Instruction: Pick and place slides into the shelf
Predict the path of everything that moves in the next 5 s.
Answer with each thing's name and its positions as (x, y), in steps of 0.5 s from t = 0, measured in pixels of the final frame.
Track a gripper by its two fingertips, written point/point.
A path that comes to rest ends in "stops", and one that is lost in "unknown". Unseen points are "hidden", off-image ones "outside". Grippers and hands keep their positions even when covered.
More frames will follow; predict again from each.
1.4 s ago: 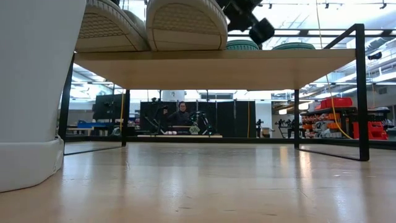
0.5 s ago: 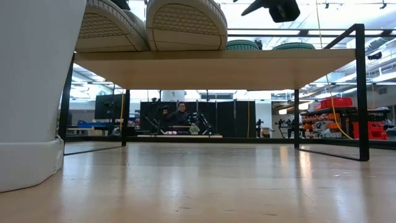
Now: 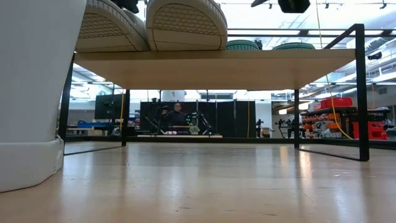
robot's left gripper: (141, 38)/(140, 18) (159, 23)/(164, 1) (164, 23)/(173, 4) (174, 40)/(186, 24) (167, 40)/(178, 25) (157, 37)/(167, 20) (149, 25)/(157, 5) stops
robot's right gripper: outside/(253, 8) (283, 11)/(286, 14) (280, 28)/(280, 28) (265, 42)/(265, 42) (264, 54)/(264, 54) (251, 79)/(251, 79) (255, 80)/(255, 80) (256, 84)/(256, 84) (257, 81)/(257, 81) (246, 75)/(246, 75) (233, 83)/(233, 83)

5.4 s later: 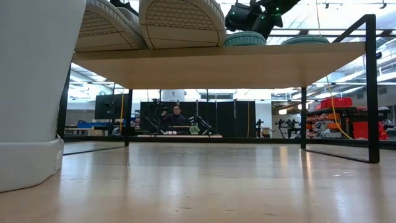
robot's left gripper: (148, 26)/(156, 7) (148, 26)/(156, 7) (148, 27)/(156, 8) (148, 27)/(156, 9) (148, 27)/(156, 9) (136, 9)/outside (112, 3)/outside outside outside (115, 4)/outside (116, 5)/outside
robot's right gripper: (230, 84)/(230, 84) (232, 83)/(232, 83) (254, 87)/(254, 87) (256, 85)/(256, 85) (250, 72)/(251, 72) (254, 49)/(254, 49) (262, 16)/(262, 17) outside outside outside outside

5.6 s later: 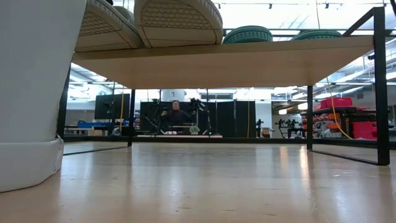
robot's left gripper: (116, 5)/outside (115, 4)/outside (97, 3)/outside outside outside outside outside (89, 5)/(88, 4) (93, 24)/(93, 24) (91, 26)/(91, 26) (102, 38)/(102, 38)
robot's right gripper: outside outside outside outside outside outside (289, 2)/(289, 2) (281, 15)/(281, 15) (280, 15)/(280, 15) (280, 15)/(280, 15) (280, 19)/(280, 19)

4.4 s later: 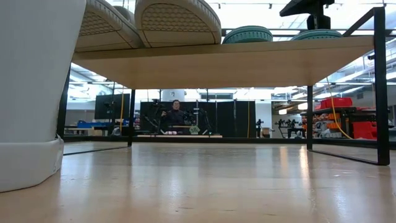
robot's left gripper: (91, 29)/(91, 29) (101, 37)/(100, 37) (106, 54)/(106, 53) (105, 59)/(104, 57) (102, 53)/(101, 53) (106, 57)/(105, 56) stops
robot's right gripper: (280, 15)/(280, 15) (280, 18)/(280, 18) (287, 19)/(287, 19) (305, 14)/(305, 14) (302, 35)/(302, 35) (303, 36)/(303, 36) (300, 32)/(300, 32) (299, 33)/(299, 33) (310, 15)/(310, 15) (311, 29)/(311, 29) (317, 26)/(317, 26)

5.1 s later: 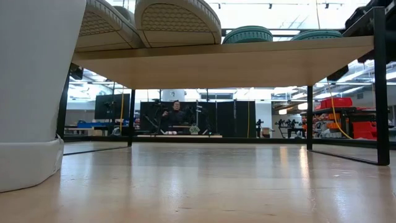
robot's right gripper: (314, 36)/(314, 36) (313, 42)/(313, 42) (315, 47)/(315, 47) (315, 48)/(315, 48) (315, 50)/(314, 51) stops

